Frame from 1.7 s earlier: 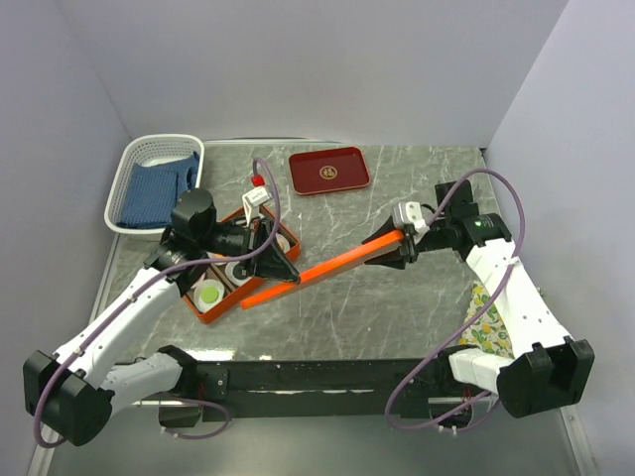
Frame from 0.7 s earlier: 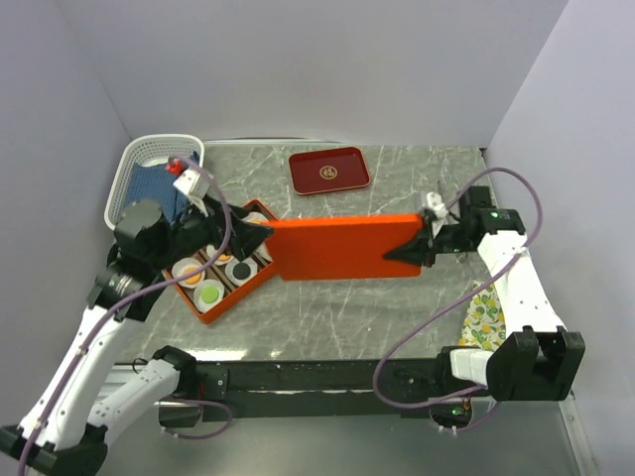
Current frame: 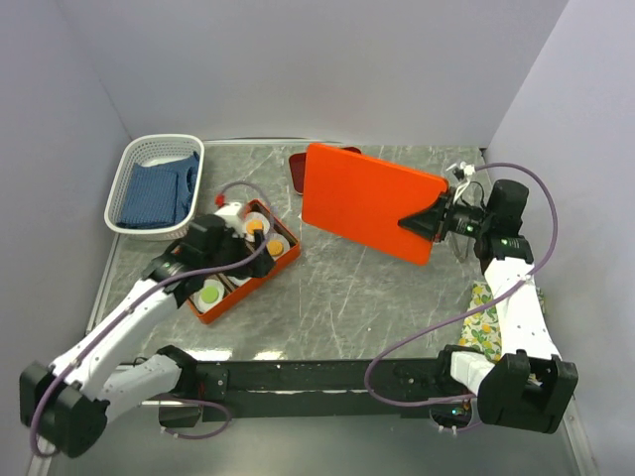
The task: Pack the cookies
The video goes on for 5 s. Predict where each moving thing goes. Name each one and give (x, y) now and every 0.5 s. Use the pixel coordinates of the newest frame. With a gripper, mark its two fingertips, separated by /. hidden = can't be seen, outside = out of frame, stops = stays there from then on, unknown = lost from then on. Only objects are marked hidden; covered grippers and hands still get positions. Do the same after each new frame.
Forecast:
orange box lid: (374, 203) (390, 192) (397, 189) (402, 188) (411, 190) (411, 192) (396, 199) (395, 199) (391, 197) (381, 200) (338, 219)
orange box of cookies: (235, 261) (235, 261) (235, 261) (267, 278) (293, 280) (294, 280) (294, 280) (295, 279) (308, 266) (316, 257) (316, 257)
robot's left gripper: (247, 261)/(275, 264) (272, 255)/(291, 262) (283, 255)/(290, 258) (317, 272)/(319, 274) (346, 270)/(354, 280) (296, 247)/(320, 259) (239, 290)/(254, 279) (233, 307)/(247, 296) (245, 284)/(246, 284) (249, 245)/(263, 245) (200, 226)/(230, 214)
robot's right gripper: (399, 220)/(400, 218) (411, 207)/(412, 207) (415, 206)/(417, 205) (419, 207)/(421, 206) (429, 207)/(431, 206) (427, 209)/(428, 209) (414, 215)/(415, 214) (413, 215)/(415, 215) (414, 211)/(416, 210) (404, 215)/(405, 214) (371, 228)/(372, 227)

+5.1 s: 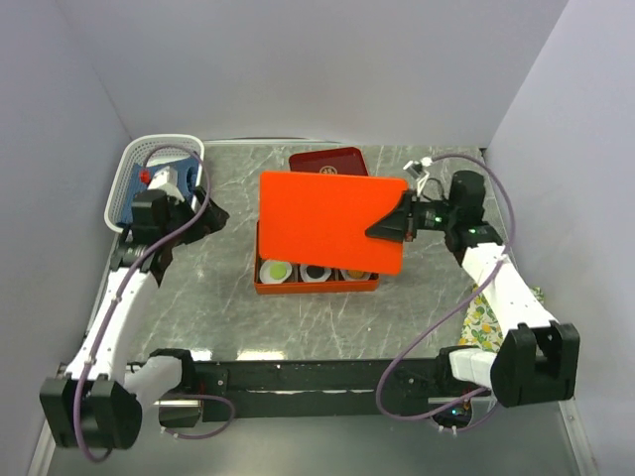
orange box lid: (332, 222) (313, 236) (308, 237) (310, 239) (316, 237) (319, 237) (319, 242) stops
robot's left gripper: (199, 226)/(228, 214) (213, 252)/(238, 241) (206, 255)/(232, 241) (213, 269)/(237, 254) (227, 265)/(251, 252) (235, 261)/(259, 249) (241, 254)/(265, 243) (248, 249)/(273, 239) (258, 243)/(282, 232) (262, 240)/(291, 228) (265, 234)/(293, 221)
robot's right gripper: (365, 231)/(365, 230) (343, 236)/(343, 237) (336, 236)/(337, 236) (338, 238)/(338, 239) (343, 234)/(344, 235) (352, 230)/(354, 235) (370, 225)/(376, 231) (381, 224)/(392, 230) (372, 232)/(384, 236) stops

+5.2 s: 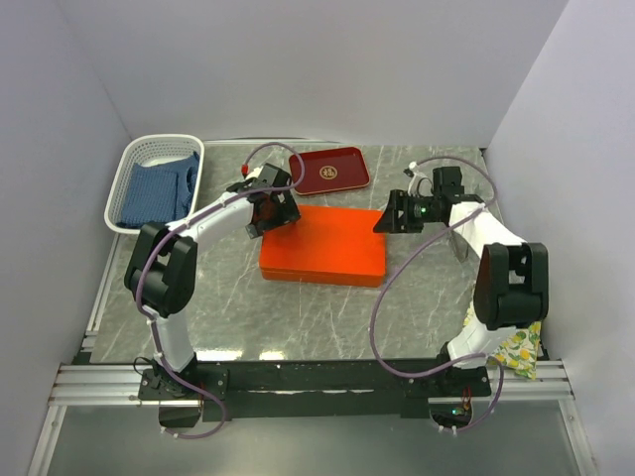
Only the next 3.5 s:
robot's left gripper: (264, 233)/(294, 221) (265, 233)/(294, 221) (259, 230)/(288, 217) (265, 226)/(289, 219) (226, 216)/(251, 210) (185, 223)/(217, 219) (185, 235)/(217, 232) (182, 234)/(215, 232)
robot's right gripper: (374, 229)/(389, 230) (361, 236)/(361, 236) (365, 248)/(365, 248) (368, 245)/(368, 245) (423, 211)/(438, 206) (468, 206)/(509, 207) (476, 217)/(516, 227) (488, 218)/(526, 234)

